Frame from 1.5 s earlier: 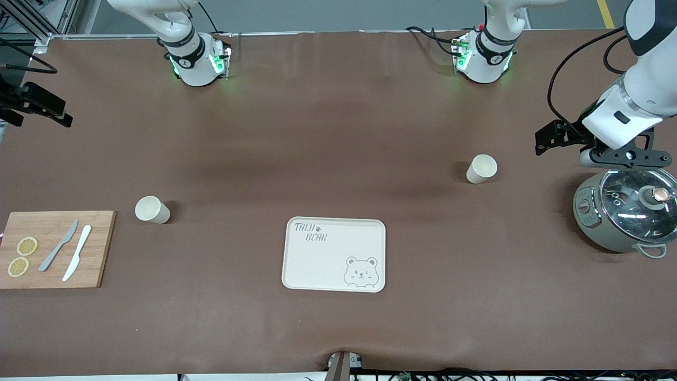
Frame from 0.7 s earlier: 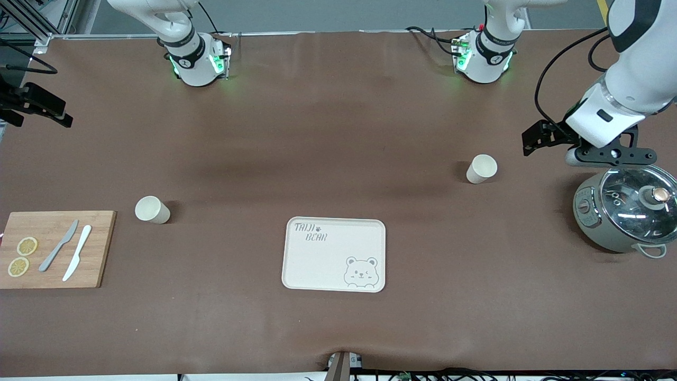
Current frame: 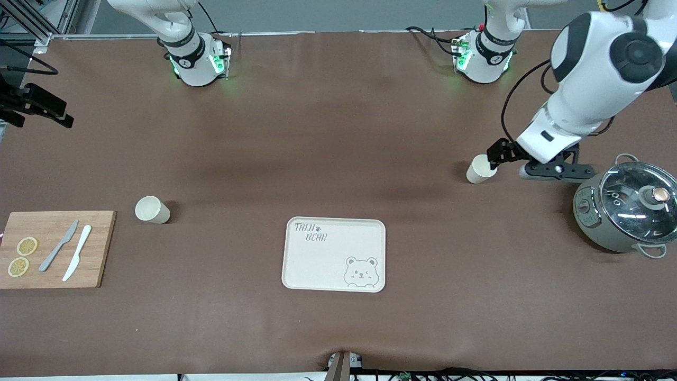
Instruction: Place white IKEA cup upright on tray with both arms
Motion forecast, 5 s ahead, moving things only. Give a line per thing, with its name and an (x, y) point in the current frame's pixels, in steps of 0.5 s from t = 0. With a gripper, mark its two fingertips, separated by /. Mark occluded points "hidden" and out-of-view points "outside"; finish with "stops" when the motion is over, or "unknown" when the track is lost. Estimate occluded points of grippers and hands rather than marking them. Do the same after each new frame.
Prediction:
white cup: (481, 169) (481, 169) (481, 169) (481, 169) (481, 169) (481, 169) (481, 169) (481, 169) (482, 170) (482, 175) (477, 183)
robot's left gripper: (493, 167)/(530, 169) (480, 166)/(513, 168) (478, 161)/(509, 165) (485, 159)/(514, 163) (483, 159)/(511, 164) (489, 162)/(517, 167) (486, 166)/(513, 171) (484, 169)/(511, 174) (486, 172)/(504, 176) (490, 178)/(491, 178) (487, 187)/(488, 187)

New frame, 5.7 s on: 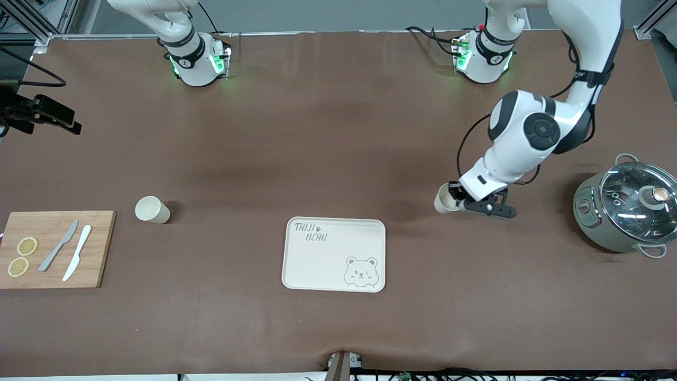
white cup: (449, 198) (412, 212) (386, 221) (373, 227) (368, 233) (365, 238) stops
robot's left gripper: (458, 203)/(460, 203) (421, 218)/(423, 218) (396, 225)/(398, 226) (381, 229)/(382, 229) (379, 235)/(381, 235) (375, 242)/(377, 242) (373, 245)/(374, 245) (371, 244)/(373, 244) (361, 244)/(383, 245) (363, 241)/(392, 242) (371, 234)/(403, 235)
robot's right gripper: (35, 130)/(79, 130) (35, 130)/(79, 130) (36, 131)/(80, 132) (37, 131)/(80, 132) (38, 132)/(81, 133) (38, 132)/(81, 133) (37, 132)/(80, 133) (36, 131)/(79, 132) (37, 133)/(80, 134) (57, 154)/(96, 156) (78, 189)/(114, 192)

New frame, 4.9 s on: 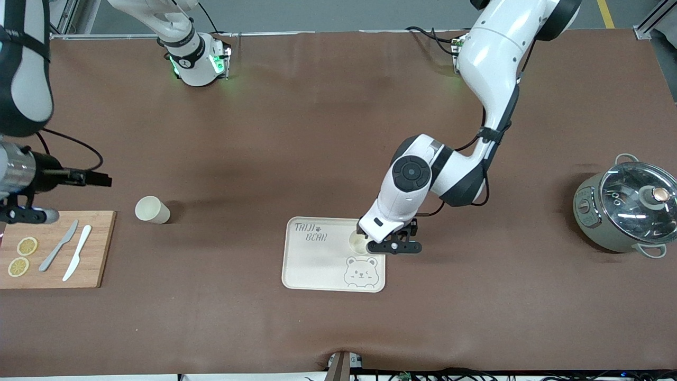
white cup: (152, 210) (152, 210) (152, 210) (152, 210) (152, 210) (155, 212) (181, 220) (226, 233) (270, 234) (293, 233) (301, 237)
robot's left gripper: (367, 236)/(398, 236) (403, 228)/(438, 228) (468, 229)/(506, 231) (509, 222)/(549, 224) (521, 193)/(563, 195) (523, 154)/(566, 156) (530, 142)/(573, 143) (536, 140)/(578, 141) stops
robot's right gripper: (72, 179)/(109, 182) (87, 201)/(119, 203) (103, 210)/(132, 212) (117, 206)/(141, 208) (131, 208)/(143, 209) (140, 209)/(141, 209) (152, 221)/(153, 221) (213, 231)/(213, 231) (263, 228)/(263, 228) (290, 228)/(291, 229) (292, 232)/(294, 234)

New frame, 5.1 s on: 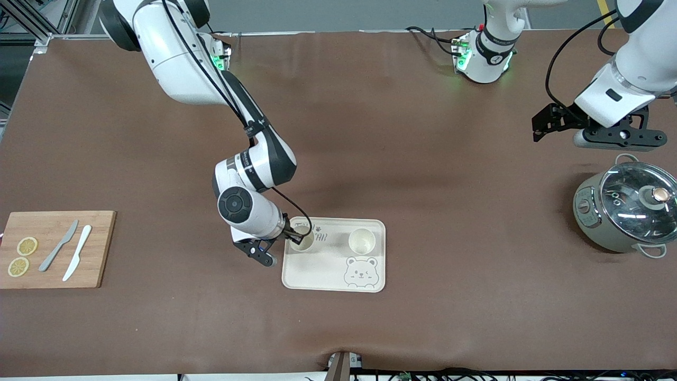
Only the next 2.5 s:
robot's right gripper: (288, 232)/(295, 236) (269, 221)/(294, 235) (224, 218)/(252, 237) (164, 209)/(197, 224) (95, 187)/(132, 194) (43, 154)/(85, 157)

